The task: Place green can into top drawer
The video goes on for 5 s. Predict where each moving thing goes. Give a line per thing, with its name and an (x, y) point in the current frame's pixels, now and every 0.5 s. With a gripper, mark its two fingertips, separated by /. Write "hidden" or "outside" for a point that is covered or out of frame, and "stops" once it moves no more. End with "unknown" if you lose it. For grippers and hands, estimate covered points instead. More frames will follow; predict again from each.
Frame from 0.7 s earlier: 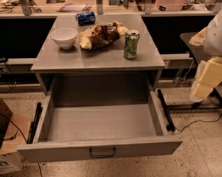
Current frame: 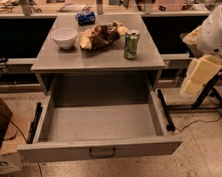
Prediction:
green can: (131, 45) (131, 45) (131, 45) (131, 45) (131, 45) (131, 45) (131, 45) (131, 45) (130, 44) (129, 46) (129, 51)
robot gripper with yellow fingers: (184, 94)/(183, 40) (166, 84)/(170, 38) (157, 73)/(162, 35) (153, 65)/(157, 32) (151, 63)/(156, 32) (146, 61)/(153, 33) (136, 62)/(147, 35) (128, 62)/(140, 37) (123, 58)/(133, 37) (120, 57)/(128, 40) (122, 61)/(129, 46)

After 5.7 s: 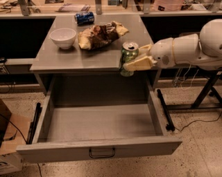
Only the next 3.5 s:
green can: (129, 59) (129, 76) (125, 89) (122, 100) (121, 109) (121, 116) (121, 116) (121, 114)
robot gripper with yellow fingers: (125, 67)/(129, 55) (125, 85)/(129, 70) (122, 98)/(126, 83) (119, 109)/(123, 94) (118, 117)/(122, 104) (118, 123)/(122, 110) (118, 122)/(122, 110) (118, 121)/(122, 110)

